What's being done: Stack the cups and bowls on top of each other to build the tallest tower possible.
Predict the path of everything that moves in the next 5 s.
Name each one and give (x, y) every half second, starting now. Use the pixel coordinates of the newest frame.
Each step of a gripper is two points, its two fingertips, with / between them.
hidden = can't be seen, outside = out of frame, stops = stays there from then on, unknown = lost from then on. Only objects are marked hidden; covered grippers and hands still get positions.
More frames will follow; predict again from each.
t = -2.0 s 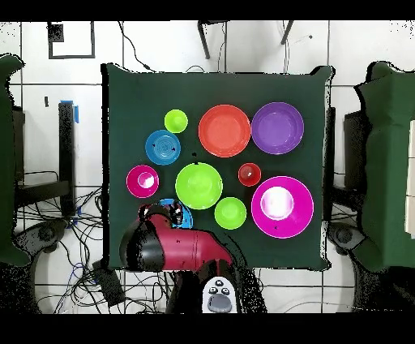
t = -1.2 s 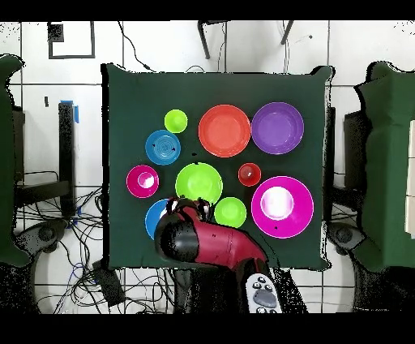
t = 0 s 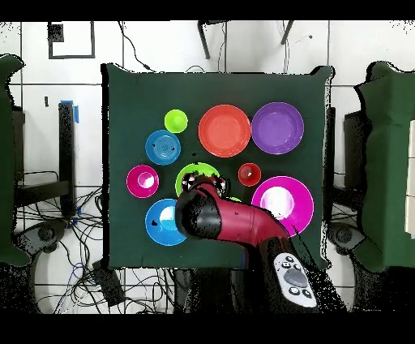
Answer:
gripper: (200, 171)/(214, 173) (207, 165)/(220, 167) (207, 165)/(220, 167) (209, 166)/(222, 167) (209, 158)/(222, 159) (206, 156)/(219, 156) (201, 156)/(214, 156) (183, 158)/(196, 156) (172, 165)/(185, 164) (157, 170)/(170, 170) (139, 170)/(152, 171)

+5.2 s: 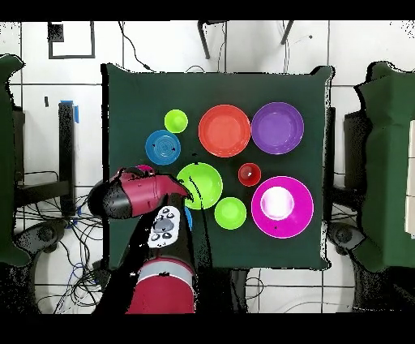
small blue bowl: (163, 147) (163, 147) (162, 147) (156, 146) (152, 143) (155, 135) (161, 124) (165, 118) (160, 119) stops
small green cup: (176, 121) (176, 121) (176, 121) (176, 121) (176, 121) (178, 120) (187, 115) (191, 113) stops
gripper: (139, 169)/(152, 170) (140, 158)/(152, 159) (135, 143)/(147, 145) (130, 146)/(142, 148) (132, 151)/(143, 152) (139, 146)/(150, 148) (147, 133)/(159, 136) (148, 120)/(160, 123) (142, 122)/(154, 125) (141, 127)/(153, 130) (141, 127)/(152, 129)

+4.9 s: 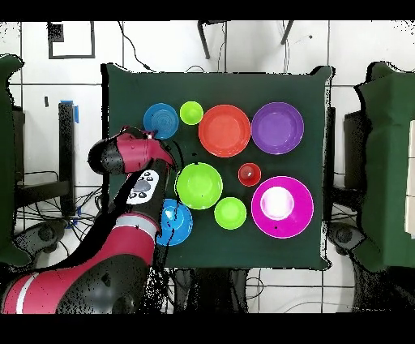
gripper: (141, 127)/(152, 129) (141, 127)/(152, 129) (140, 127)/(152, 129) (140, 126)/(151, 129) (132, 123)/(144, 126) (129, 116)/(142, 120) (153, 95)/(166, 100) (168, 80)/(181, 86) (169, 87)/(181, 91) (169, 89)/(182, 93) (170, 90)/(182, 94)

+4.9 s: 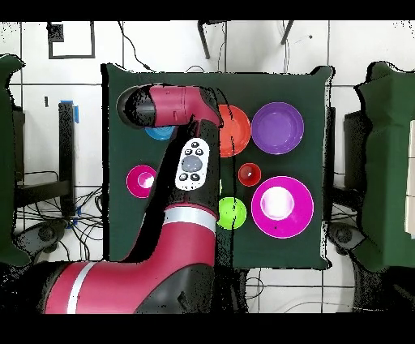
gripper: (170, 90)/(182, 94) (169, 90)/(182, 93) (171, 94)/(184, 97) (174, 99)/(186, 102) (181, 104)/(193, 106) (186, 106)/(197, 110) (180, 111)/(192, 115) (184, 110)/(185, 110) (185, 114)/(185, 114) (184, 127)/(184, 127) (182, 149)/(182, 149)

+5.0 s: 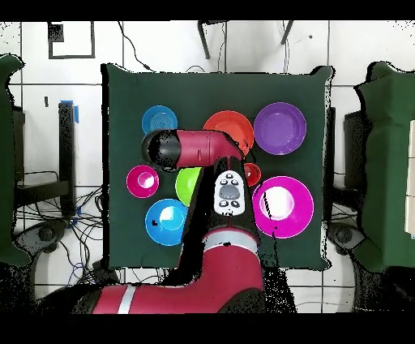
gripper: (183, 146)/(183, 146) (180, 175)/(180, 175) (184, 197)/(184, 197) (185, 199)/(185, 199) (185, 199)/(196, 202) (190, 197)/(202, 201) (194, 196)/(206, 201) (196, 193)/(208, 198) (200, 178)/(212, 183) (212, 166)/(224, 170) (220, 157)/(232, 162)

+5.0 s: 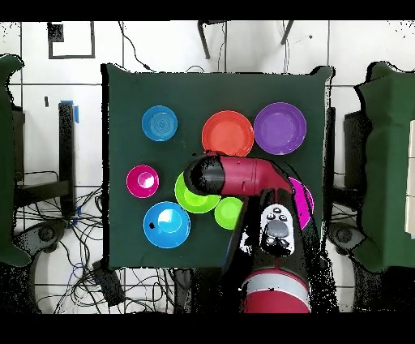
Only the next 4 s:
gripper: (220, 158)/(232, 162) (218, 149)/(231, 154) (211, 142)/(223, 146) (189, 141)/(201, 145) (148, 149)/(161, 154) (133, 155)/(145, 160) (131, 160)/(143, 166) (124, 162)/(135, 168) (121, 165)/(132, 171)

